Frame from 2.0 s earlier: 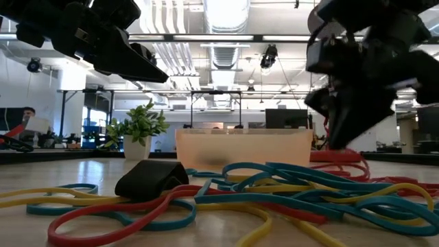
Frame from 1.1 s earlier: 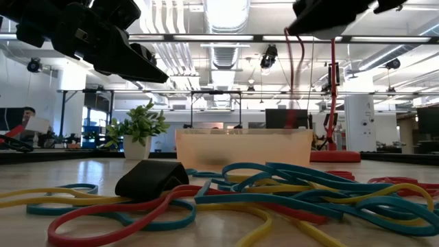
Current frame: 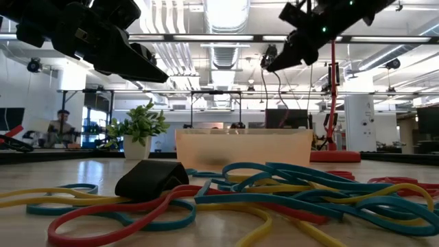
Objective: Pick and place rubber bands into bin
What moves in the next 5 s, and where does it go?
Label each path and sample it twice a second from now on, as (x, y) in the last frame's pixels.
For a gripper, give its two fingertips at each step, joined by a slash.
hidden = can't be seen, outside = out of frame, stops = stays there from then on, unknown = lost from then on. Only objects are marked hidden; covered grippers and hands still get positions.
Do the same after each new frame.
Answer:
red rubber band: (275, 103) (278, 115) hidden hidden hidden hidden hidden hidden hidden hidden hidden
robot's right gripper: (267, 73)/(267, 73) (269, 85)/(270, 85) (270, 88)/(271, 88) (278, 81)/(274, 87) (326, 110)/(315, 117) (325, 106)/(313, 112) (308, 158)/(296, 160) (308, 172)/(296, 172) (306, 175)/(296, 173) (309, 181)/(300, 178) (312, 187)/(311, 187)

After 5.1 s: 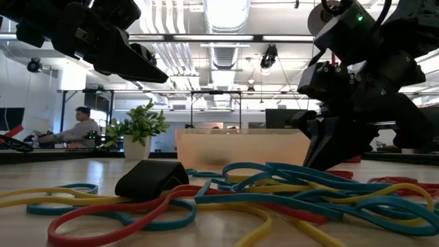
red rubber band: (332, 176) (311, 150) (291, 122) (285, 92) (279, 94) (277, 102) (271, 118) (265, 134) hidden hidden hidden
robot's left gripper: (166, 78)/(161, 75) (166, 78)/(160, 75) (166, 79)/(160, 76) (166, 78)/(161, 75) (166, 78)/(161, 75) (166, 78)/(160, 75) (166, 78)/(161, 75) (167, 77)/(161, 74) (168, 74)/(163, 71) (157, 107)/(145, 104) (172, 149)/(160, 151)
robot's right gripper: (311, 185)/(311, 185) (290, 122)/(290, 122) (280, 79)/(280, 79) (274, 46)/(274, 46) (269, 59)/(269, 59) (270, 70)/(270, 70) (271, 91)/(271, 91) (262, 114)/(262, 114) (265, 117)/(266, 116) (281, 53)/(276, 56) (320, 4)/(311, 10)

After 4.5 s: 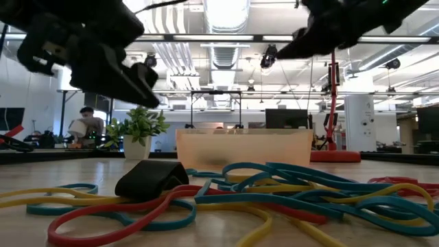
blue rubber band: (176, 172) (176, 172) (176, 172) (176, 172) (178, 141) (187, 84) (195, 109) (204, 134) (213, 158) stops
robot's left gripper: (157, 107)/(145, 104) (172, 149)/(160, 151) (175, 169)/(164, 173) (169, 172)/(169, 172) (187, 109)/(187, 109) (201, 37)/(201, 37) (212, 65)/(212, 65) (220, 97)/(220, 97) (215, 104)/(213, 104) (207, 95)/(199, 93) (233, 138)/(227, 138)
robot's right gripper: (281, 53)/(276, 56) (320, 4)/(311, 10) (324, 2)/(314, 8) (322, 3)/(312, 9) (322, 5)/(312, 11) (321, 5)/(313, 9) (319, 2)/(313, 6) (321, 11)/(314, 15) (319, 25)/(314, 29) (322, 35)/(316, 38) (322, 38)/(317, 41)

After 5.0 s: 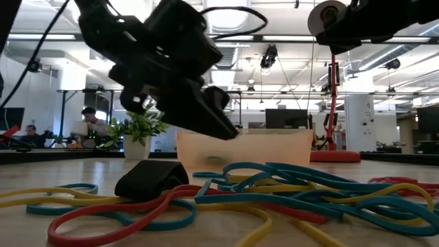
blue rubber band: (219, 177) (219, 177) (219, 177) (219, 178) (219, 178) (217, 178) (224, 151) (220, 92) (222, 91) (222, 119) (221, 147)
robot's left gripper: (233, 138)/(227, 138) (236, 162)/(229, 163) (229, 169)/(222, 170) (222, 177)/(215, 178) (205, 187)/(203, 188) (201, 179)/(201, 179) (212, 119)/(212, 119) (224, 58)/(224, 58) (221, 65)/(221, 65) (221, 100)/(221, 100) (219, 92)/(218, 93)
robot's right gripper: (322, 38)/(317, 41) (323, 41)/(318, 44) (322, 39)/(316, 42) (321, 34)/(315, 38) (321, 34)/(315, 38) (321, 34)/(315, 38) (322, 36)/(316, 39) (322, 36)/(316, 40) (321, 35)/(316, 38) (322, 36)/(316, 39) (343, 65)/(335, 70)

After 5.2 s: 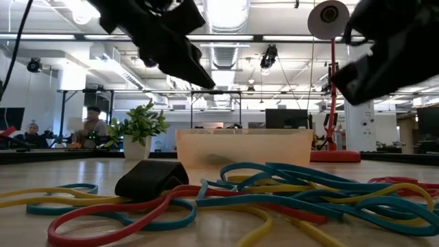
red rubber band: (409, 186) (409, 186) (409, 186) (409, 186) (409, 186) (405, 183) (403, 182) (403, 183) (403, 183) (401, 182) (386, 142)
robot's left gripper: (211, 86)/(209, 86) (190, 76)/(185, 74) (194, 73)/(190, 70) (194, 72)/(190, 69) (194, 72)/(190, 70) (194, 72)/(190, 70) (194, 73)/(190, 71) (194, 74)/(189, 72) stops
robot's right gripper: (368, 102)/(358, 106) outside outside outside outside (391, 152)/(391, 152) (405, 137)/(405, 137) outside/(418, 175) outside/(415, 197) (435, 189)/(434, 188) (388, 104)/(388, 104)

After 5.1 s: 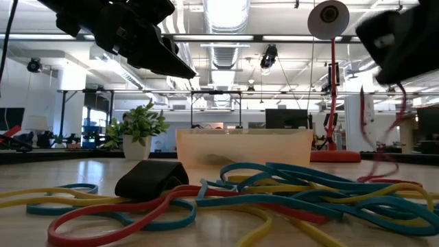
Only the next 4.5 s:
red rubber band: (383, 132) (340, 129) (298, 127) (264, 125) hidden hidden hidden hidden hidden hidden
robot's left gripper: (193, 76)/(189, 74) (193, 76)/(189, 74) (193, 76)/(189, 74) (193, 77)/(189, 76) (193, 76)/(189, 75) (193, 76)/(189, 75) (194, 74)/(190, 73) (196, 71)/(192, 70) (194, 39)/(190, 35) (184, 37)/(176, 27)
robot's right gripper: (374, 80)/(374, 80) (298, 36)/(298, 36) (266, 75)/(266, 75) (259, 111)/(259, 111) (259, 93)/(258, 93) (311, 66)/(302, 73) (338, 61)/(328, 67) (335, 60)/(327, 64) (330, 52)/(323, 56) outside/(298, 6)

